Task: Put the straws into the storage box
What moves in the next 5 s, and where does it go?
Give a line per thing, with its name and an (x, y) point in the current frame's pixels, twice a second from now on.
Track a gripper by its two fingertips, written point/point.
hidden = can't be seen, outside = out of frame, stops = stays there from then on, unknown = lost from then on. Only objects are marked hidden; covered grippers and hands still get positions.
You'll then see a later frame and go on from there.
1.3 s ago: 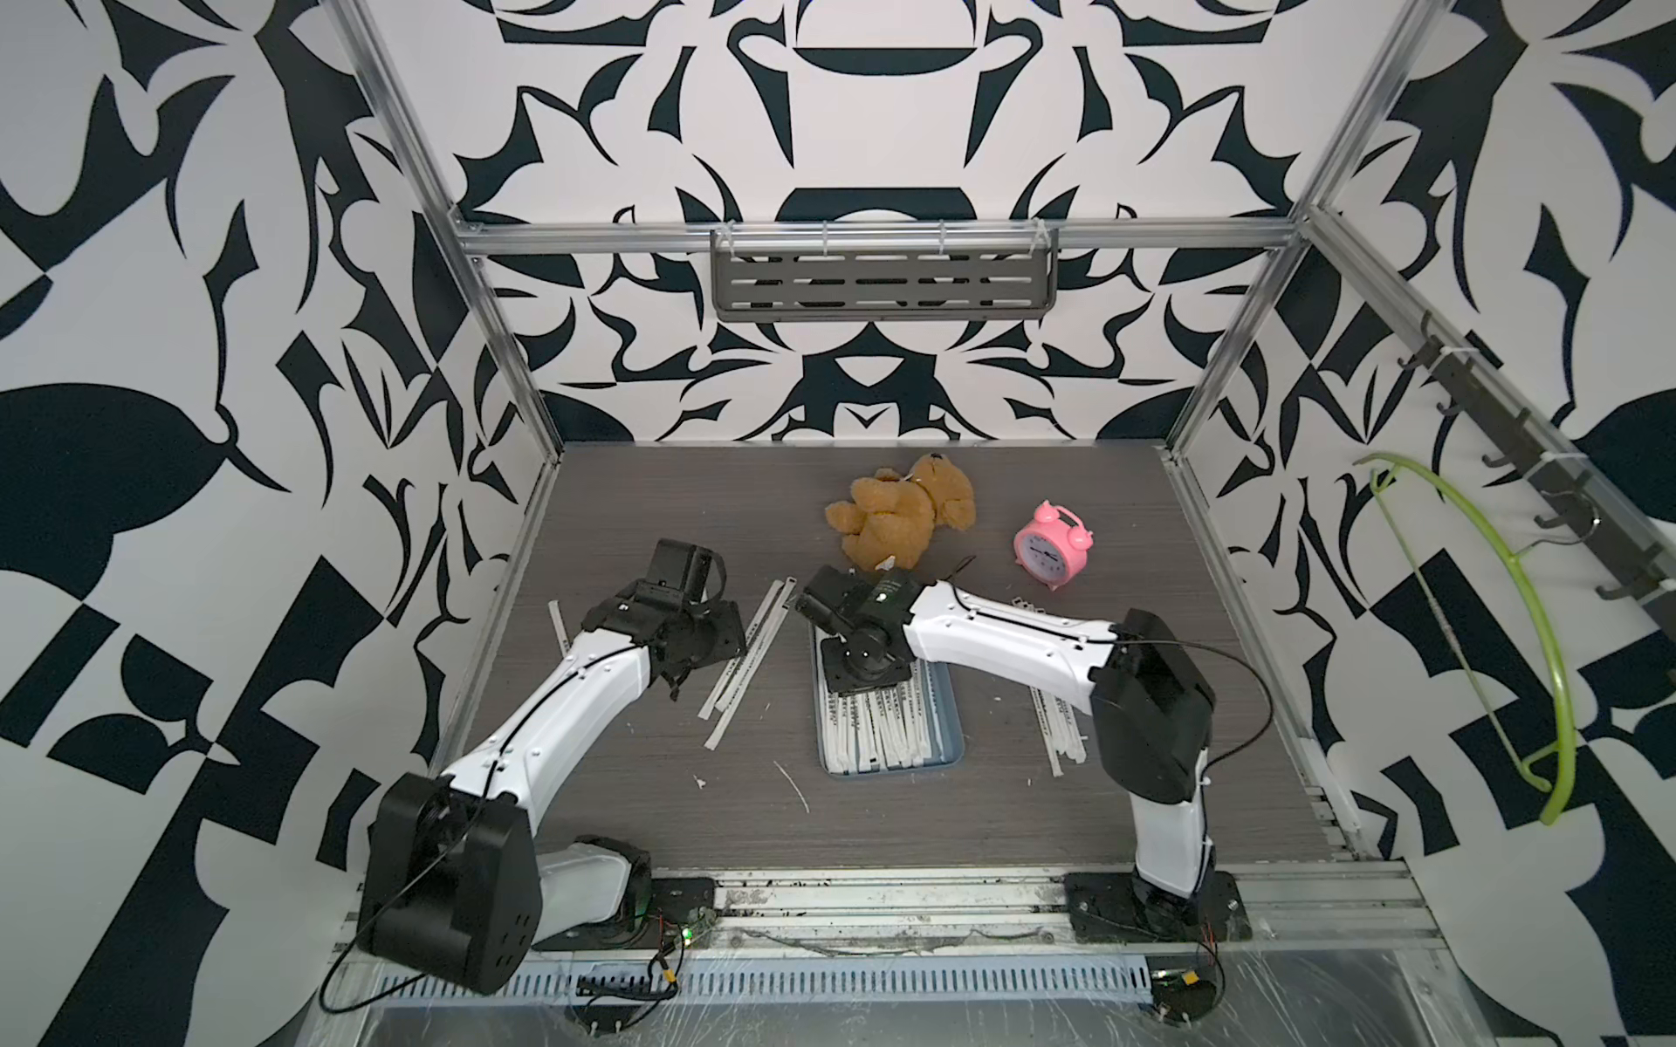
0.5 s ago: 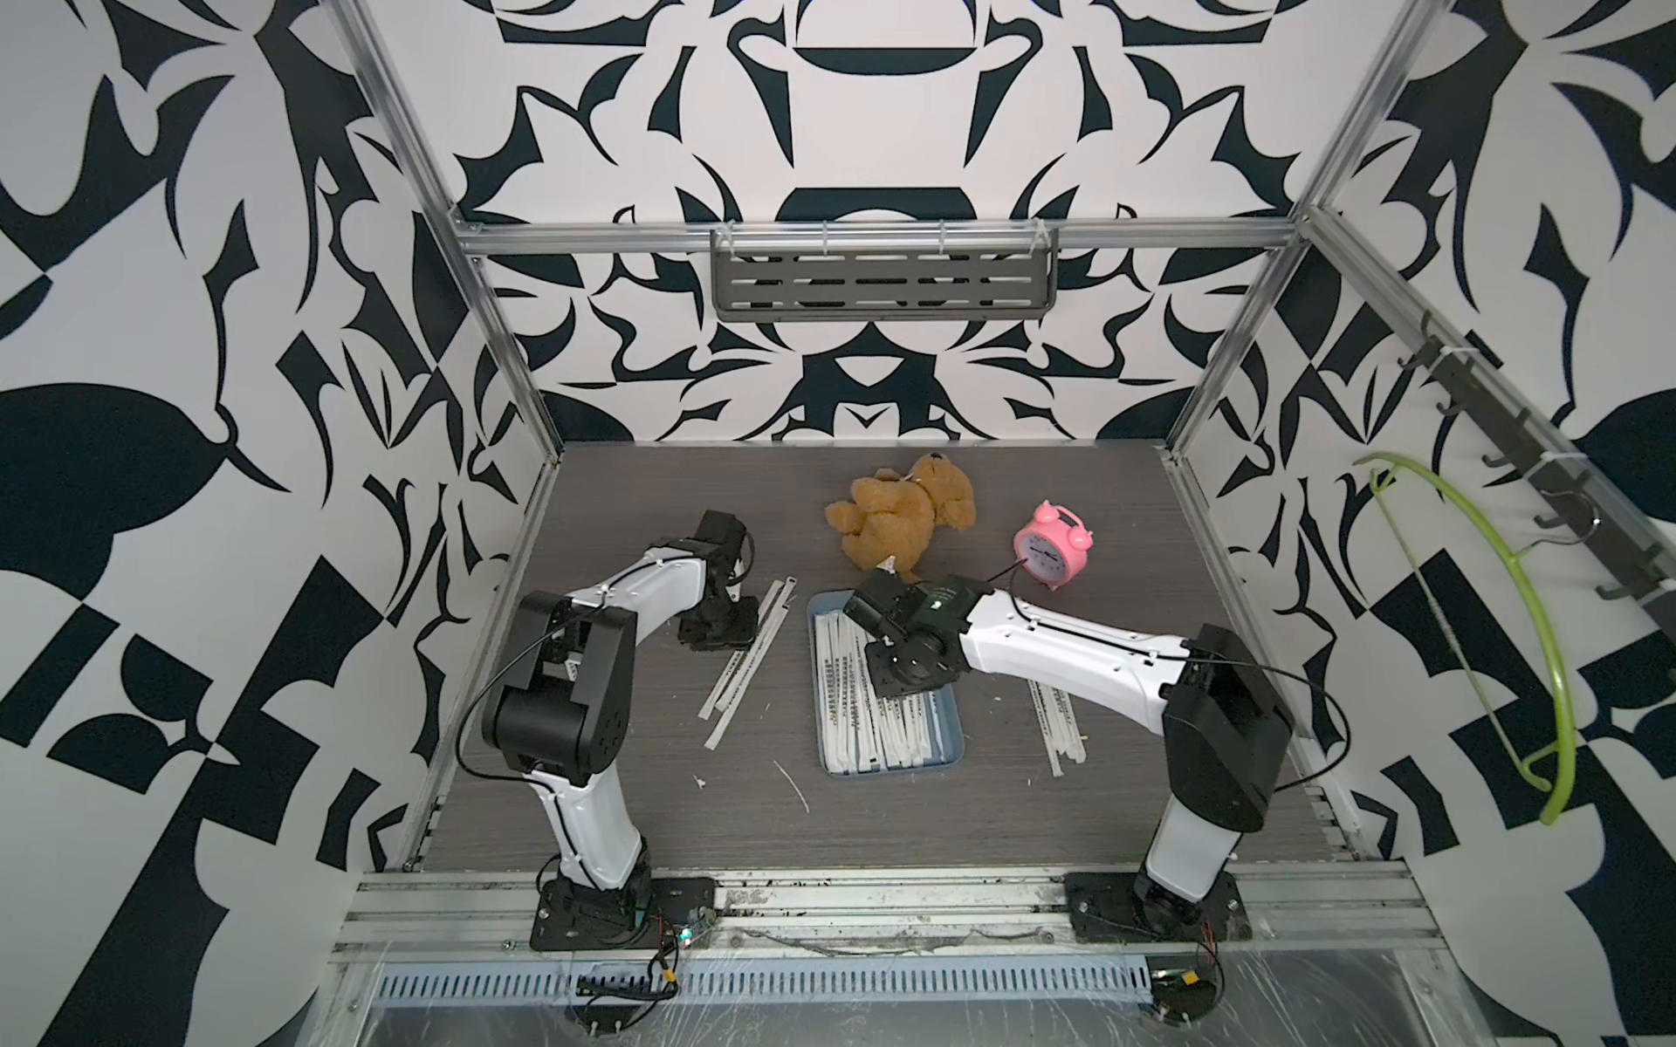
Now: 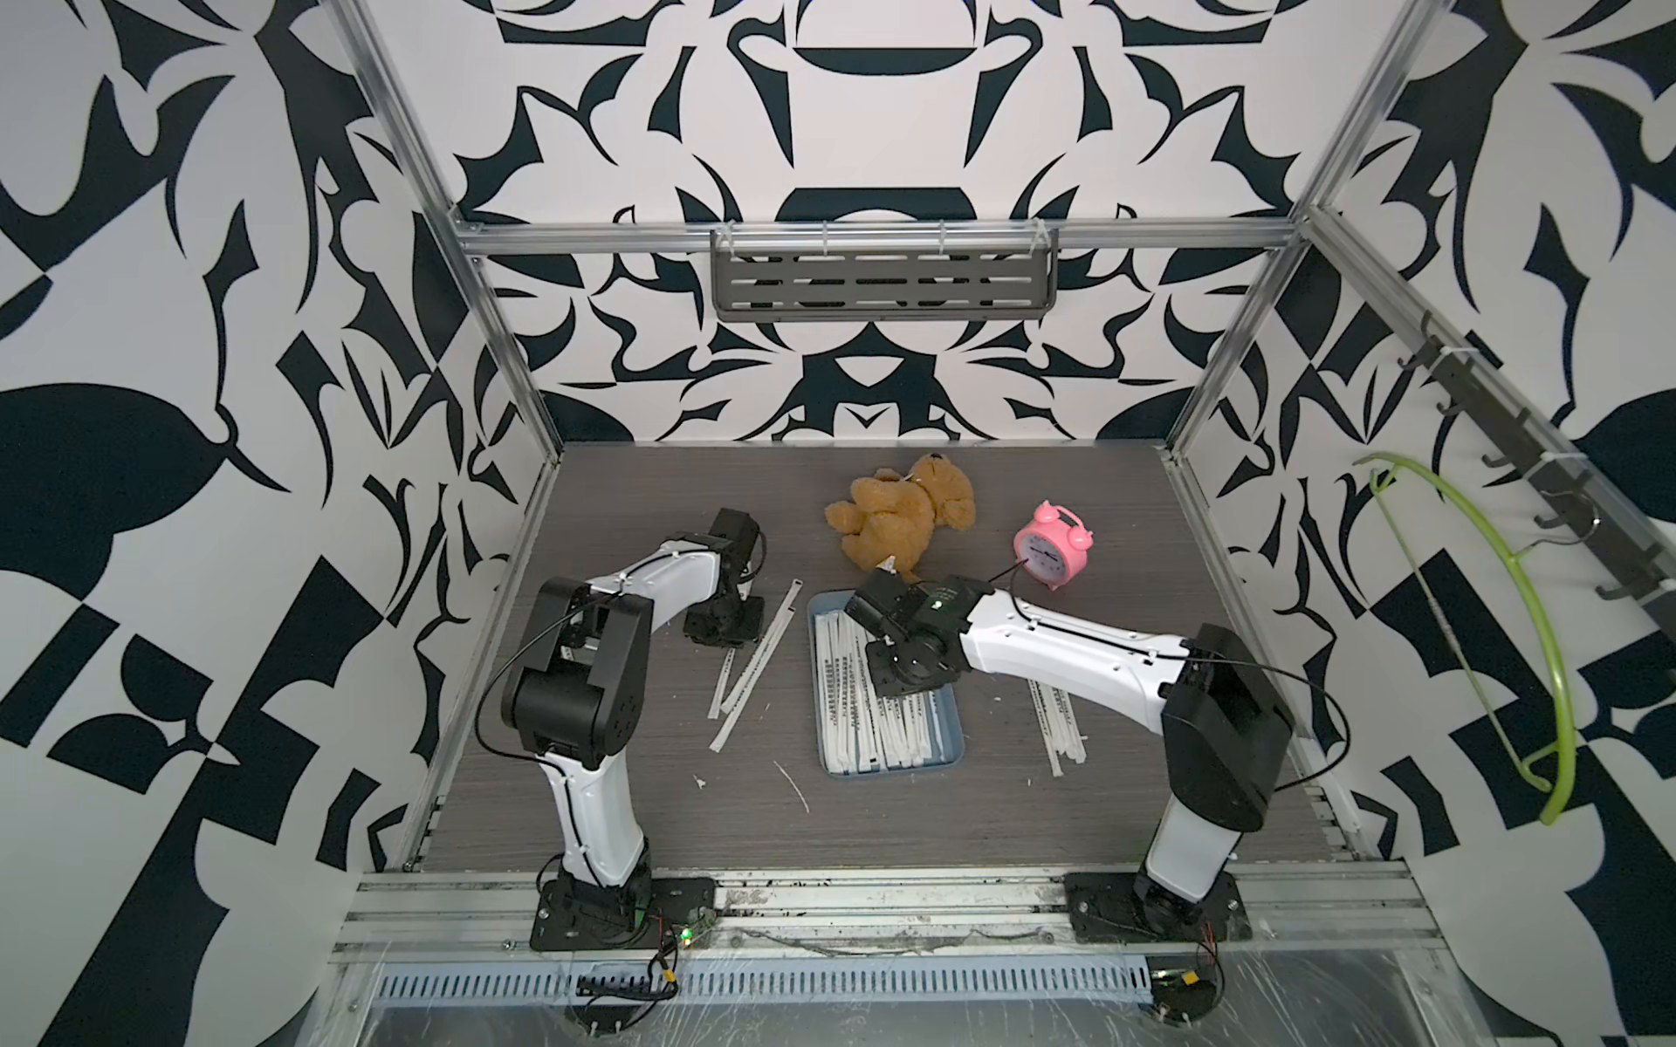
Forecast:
white wrapped straw 1: (731, 652) (773, 665) (815, 678) (848, 688) stops
white wrapped straw 2: hidden hidden hidden (571, 667) (571, 667) (571, 667) (571, 667) (583, 662) (595, 656) (611, 645) (759, 657)
robot's left gripper: (731, 643)/(739, 643) (737, 617)/(741, 617) (843, 668)/(845, 668) (840, 684)/(841, 684) (833, 682)/(847, 681) (667, 638)/(706, 622) (540, 698)/(582, 669) (553, 696)/(588, 678) (576, 685)/(587, 681) (613, 662)/(615, 661) (732, 617)/(733, 617)
robot's right gripper: (890, 680)/(906, 676) (895, 674)/(911, 670) (923, 647)/(940, 645) (926, 655)/(942, 653) (926, 655)/(942, 653) (926, 653)/(942, 651) (916, 660)/(934, 656) (929, 661)/(947, 658) (933, 652)/(949, 649) (926, 640)/(942, 638) (951, 619)/(966, 619)

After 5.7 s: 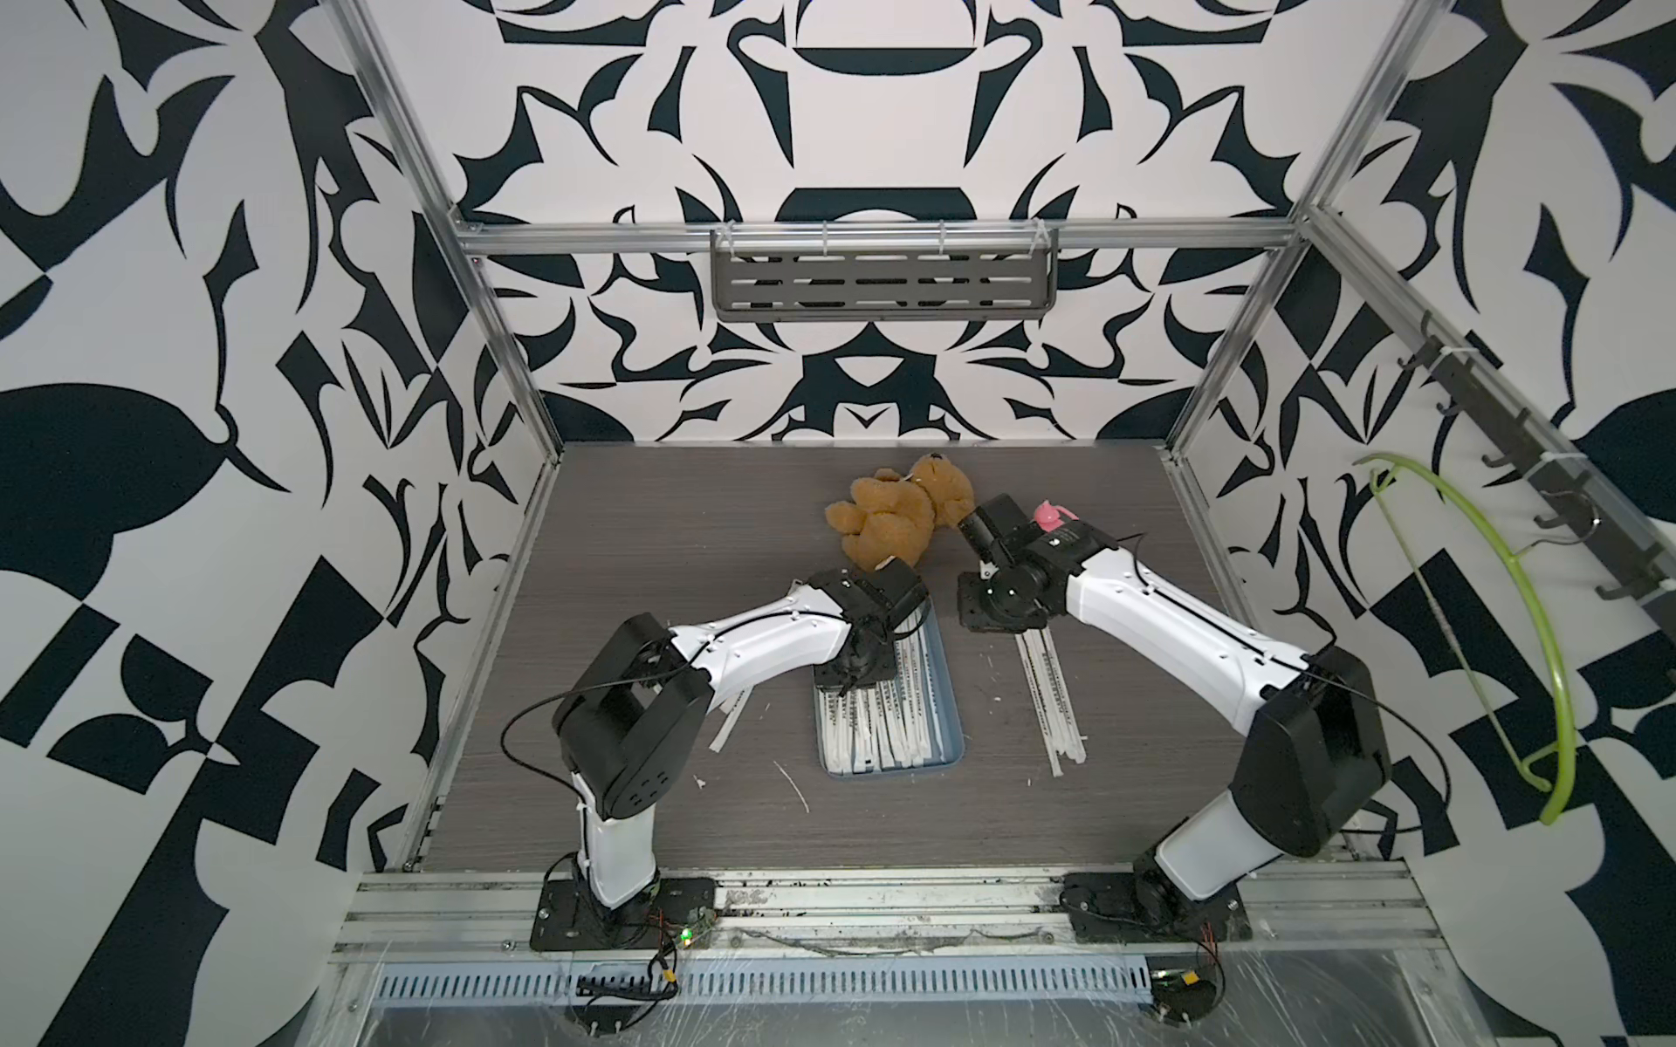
white wrapped straw 3: (1040, 694) (1040, 694) (1040, 694) (1040, 694) (1040, 694) (1040, 694) (1038, 694) (1026, 698) (963, 694) (911, 690) (883, 693)
robot's left gripper: (856, 676)/(858, 676) (856, 690)/(857, 690) (845, 708)/(858, 707) (856, 668)/(879, 667) (780, 623)/(842, 625) (743, 612)/(807, 601) (768, 628)/(827, 613) (773, 628)/(831, 613) (766, 619)/(825, 604) (751, 632)/(812, 617) (742, 642)/(803, 627)
robot's right gripper: (971, 617)/(986, 617) (970, 621)/(985, 621) (970, 625)/(985, 626) (970, 635)/(984, 635) (1015, 665)/(1031, 665) (1034, 709)/(1048, 709) (1029, 710)/(1043, 710) (1029, 711)/(1031, 711) (977, 680)/(977, 680) (870, 692)/(870, 692) (866, 711)/(866, 711)

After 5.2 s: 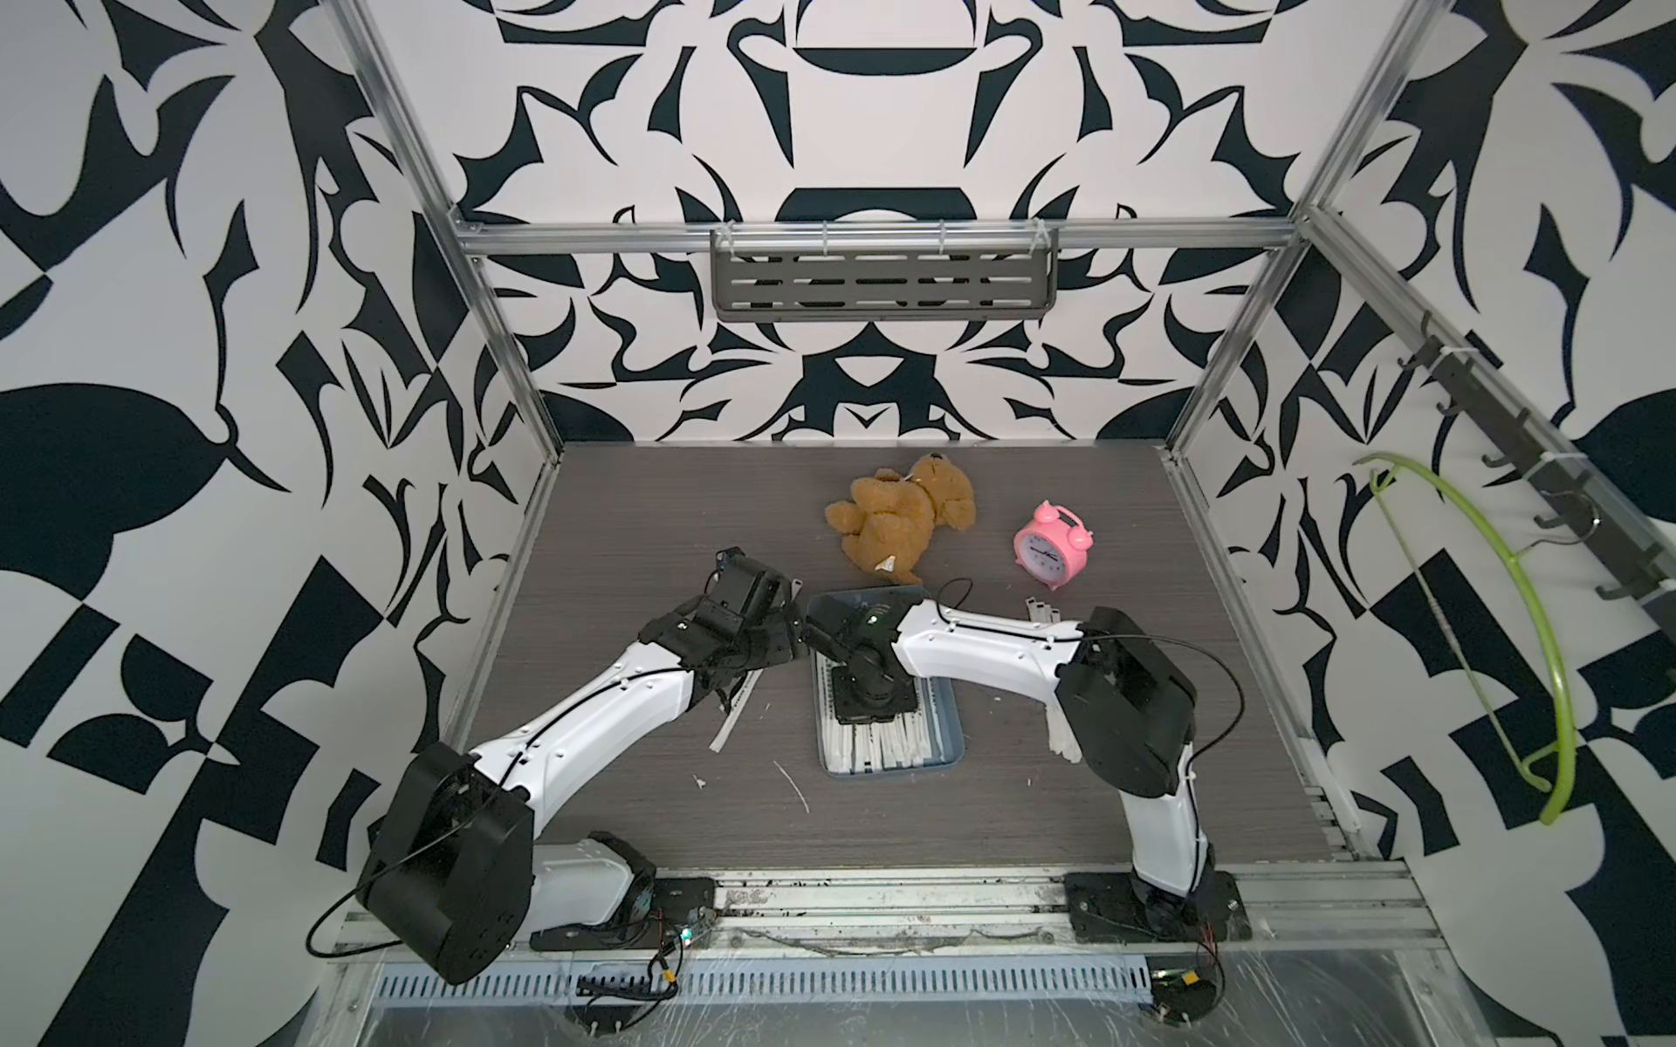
white wrapped straw 4: (762, 644) (762, 644) (762, 644) (762, 644) (766, 644) (751, 654) (746, 657) (734, 653) (810, 667) (867, 686) (864, 688)
robot's left gripper: (743, 644)/(801, 630) (742, 635)/(776, 628) (738, 633)/(761, 631) (740, 646)/(760, 647) (750, 645)/(767, 646) (725, 653)/(744, 654) (740, 649)/(758, 650) (734, 647)/(736, 647) (838, 609)/(839, 608) (883, 668)/(884, 667) (871, 681)/(873, 681)
robot's right gripper: (867, 716)/(868, 716) (865, 701)/(878, 700) (883, 679)/(896, 677) (888, 685)/(901, 683) (888, 690)/(901, 688) (887, 690)/(900, 688) (886, 689)/(899, 687) (884, 686)/(897, 684) (933, 645)/(946, 645) (962, 645)/(975, 646) (956, 646)/(969, 647)

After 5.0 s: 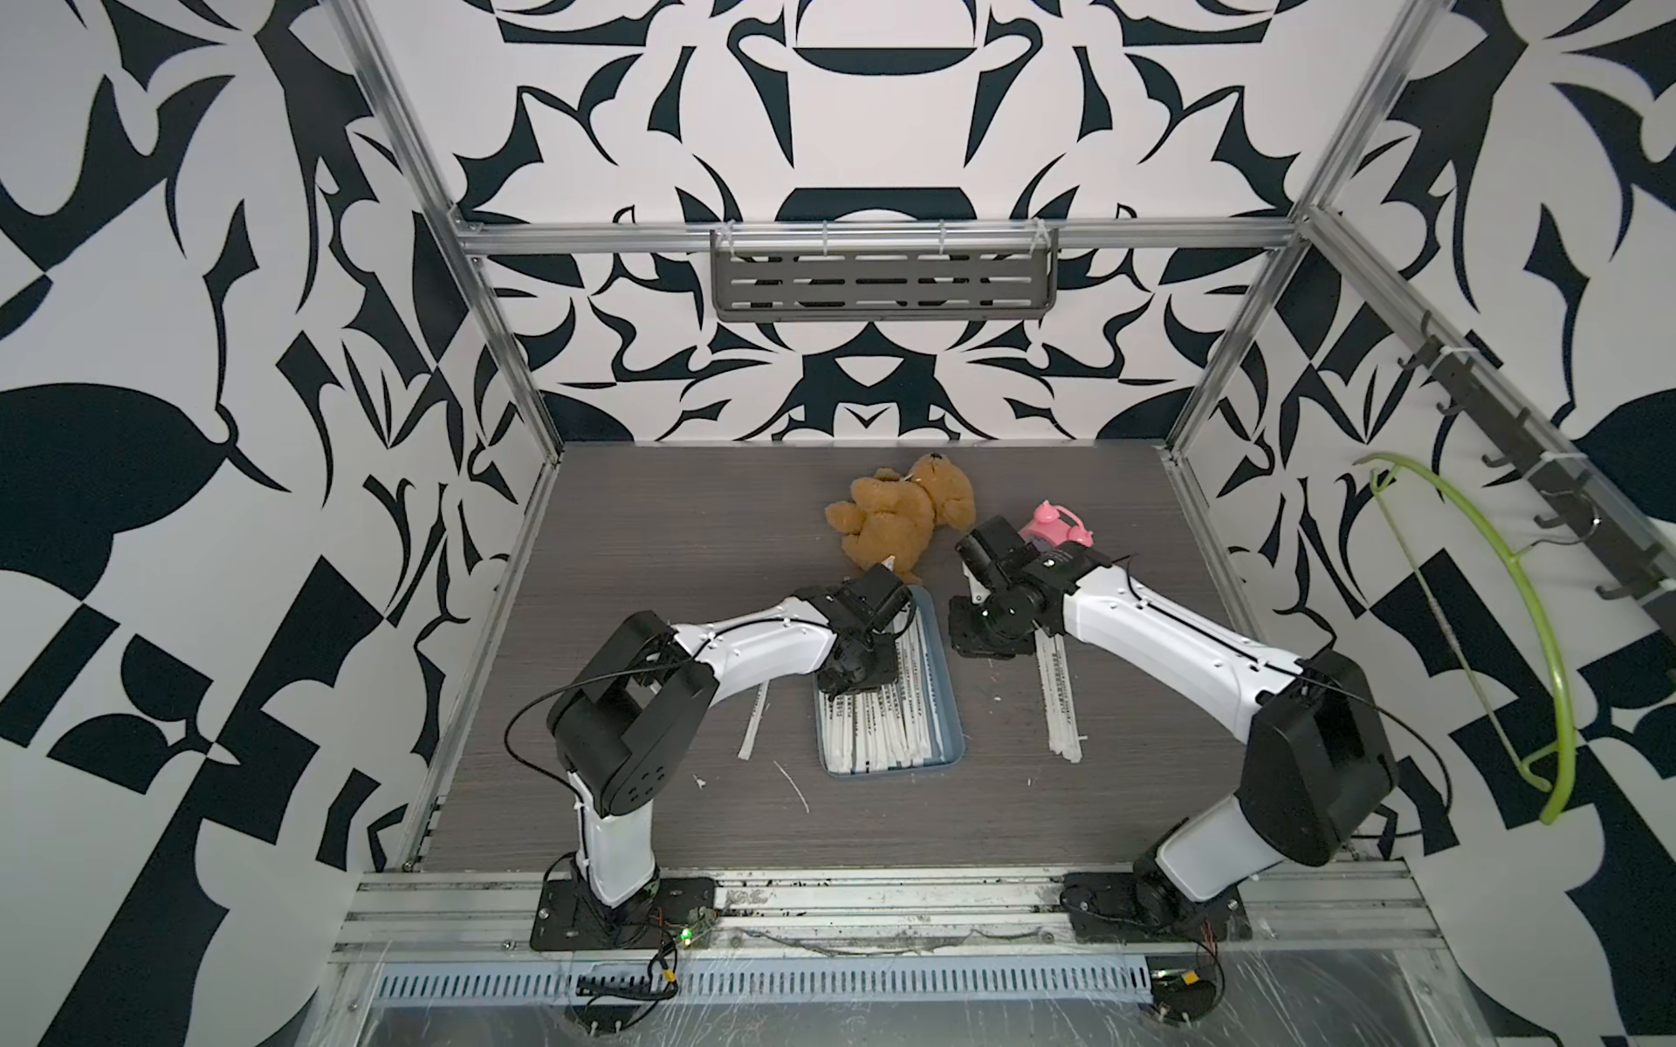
white wrapped straw 6: (1047, 678) (1047, 678) (1047, 678) (1047, 678) (1047, 678) (1045, 676) (1040, 673) (1033, 670) (1024, 671) (1005, 677) (1008, 681)
white wrapped straw 7: (1042, 678) (1042, 678) (1042, 678) (1042, 678) (1042, 678) (1040, 676) (1036, 673) (1031, 670) (1022, 672) (1000, 680) (995, 683)
robot's left gripper: (871, 681)/(873, 681) (867, 678)/(877, 678) (863, 651)/(878, 651) (698, 614)/(761, 598) (744, 621)/(799, 606) (764, 626)/(815, 614) (776, 623)/(826, 611) (780, 627)/(830, 615) (778, 630)/(828, 619) stops
robot's right gripper: (956, 646)/(969, 647) (952, 651)/(965, 651) (987, 654)/(996, 655) (1083, 672)/(1096, 675) (1062, 683)/(1077, 687) (1064, 689)/(1070, 690) (1057, 681)/(1071, 683) (1027, 672)/(1041, 674) (1022, 673)/(1028, 673) (997, 678)/(1009, 678) (1007, 675)/(1019, 674)

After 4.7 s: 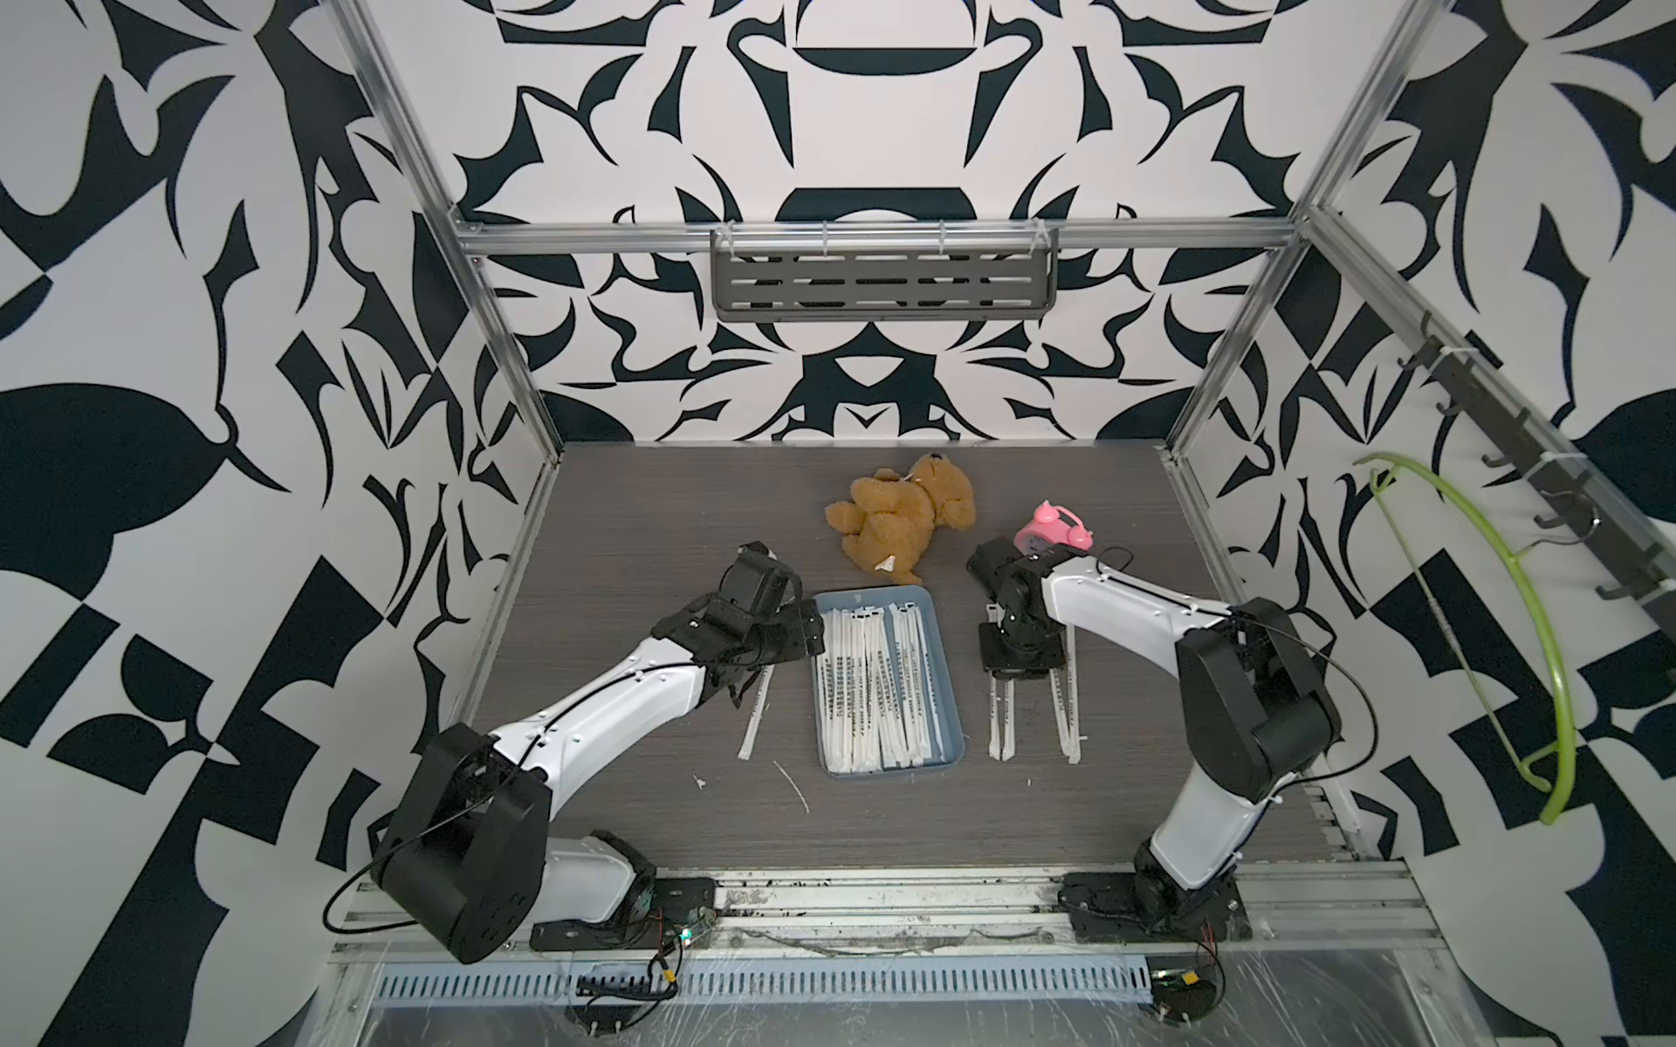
white wrapped straw 5: (765, 681) (765, 681) (765, 681) (765, 681) (765, 681) (765, 681) (765, 684) (765, 691) (846, 665) (877, 678) (874, 686)
white wrapped straw 6: (1008, 681) (1008, 681) (995, 662) (904, 677) stops
robot's left gripper: (771, 636)/(822, 626) (773, 640)/(823, 630) (767, 645)/(818, 634) (755, 658)/(807, 646) (753, 659)/(805, 647) (736, 657)/(771, 649) (757, 668)/(781, 665) (763, 673)/(767, 673) (836, 629)/(838, 629) (890, 646)/(891, 646) (884, 675)/(885, 675)
robot's right gripper: (1005, 677)/(1019, 677) (1002, 679)/(1014, 678) (993, 653)/(994, 653) (894, 671)/(896, 671) (893, 678)/(901, 678) (888, 653)/(904, 652) (904, 647)/(921, 647) (914, 650)/(930, 650) (946, 624)/(961, 626) stops

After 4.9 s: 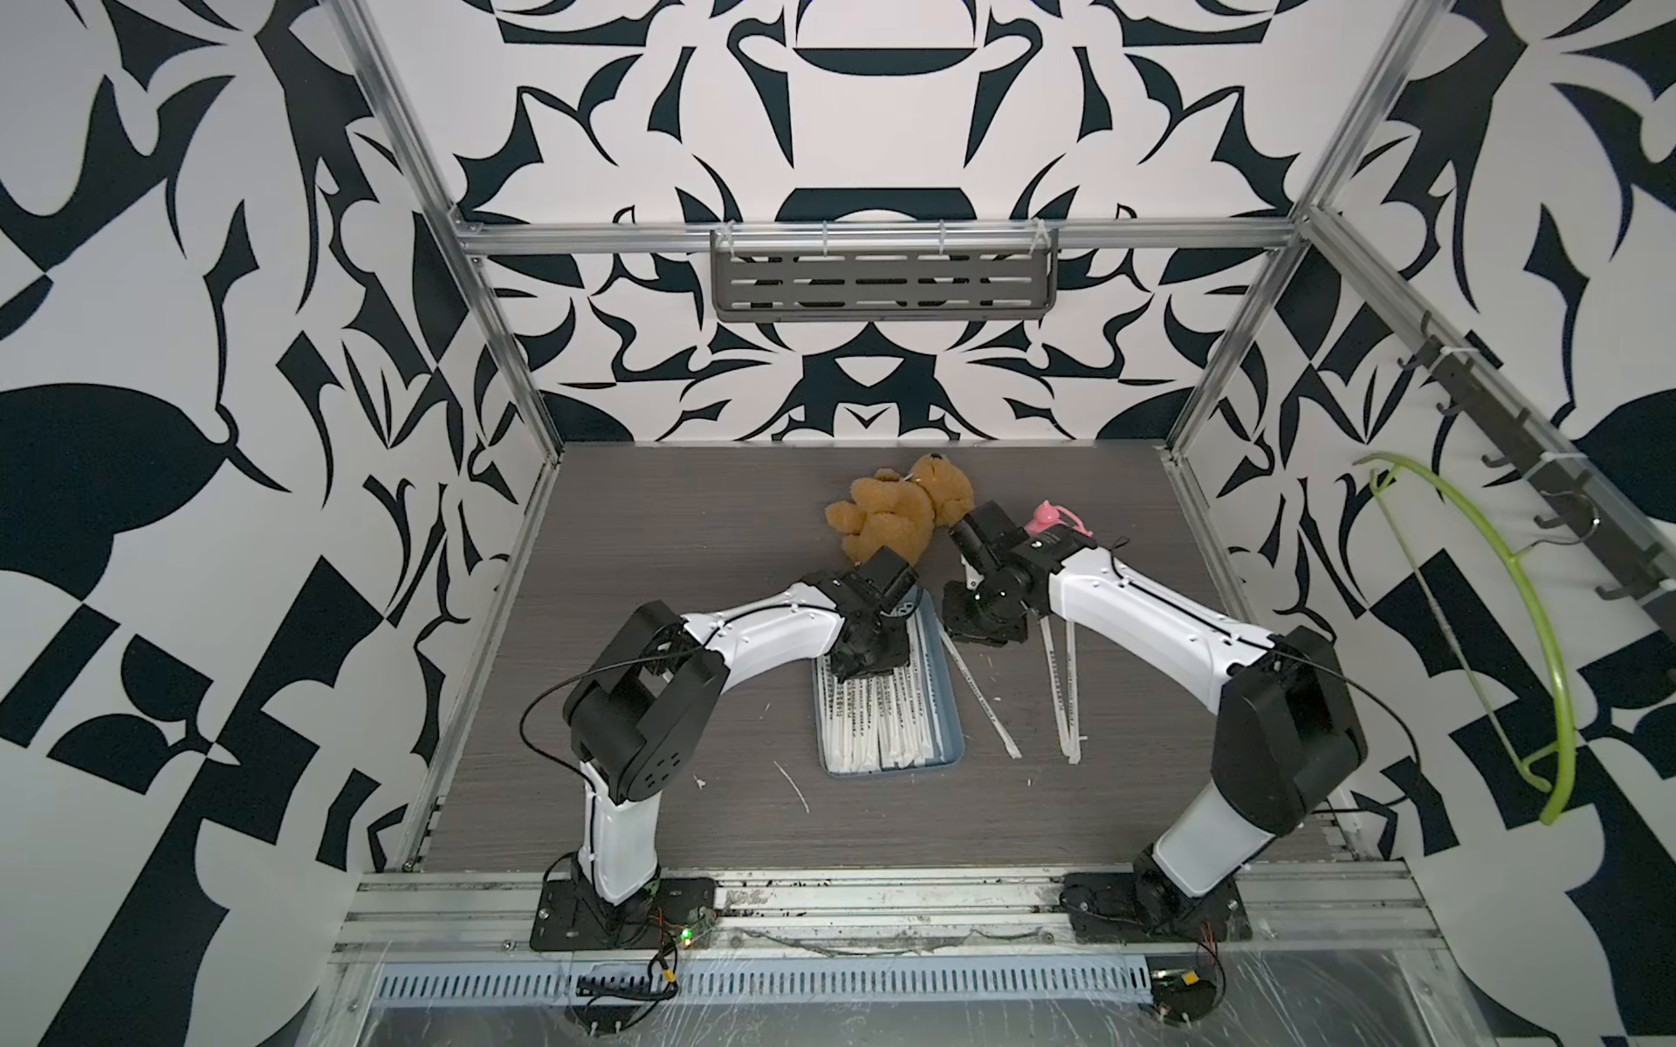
white wrapped straw 8: (1055, 681) (1055, 681) (1055, 681) (1054, 680) (1052, 679) (1047, 678) (959, 678) (918, 681) stops
robot's left gripper: (887, 665)/(888, 665) (878, 678)/(889, 676) (874, 640)/(891, 638) (717, 625)/(775, 614) (723, 628)/(777, 614) (737, 630)/(787, 615) (747, 643)/(794, 629) (755, 645)/(801, 632) (759, 650)/(805, 637) (765, 644)/(811, 633) (813, 652)/(860, 649)
robot's right gripper: (951, 633)/(965, 635) (951, 632)/(964, 634) (992, 640)/(999, 641) (1039, 669)/(1055, 670) (1050, 676)/(1065, 678) (1049, 677)/(1052, 677) (933, 646)/(936, 646) (919, 676)/(921, 676) (922, 680)/(932, 678) (941, 656)/(952, 655) (982, 692)/(999, 691)

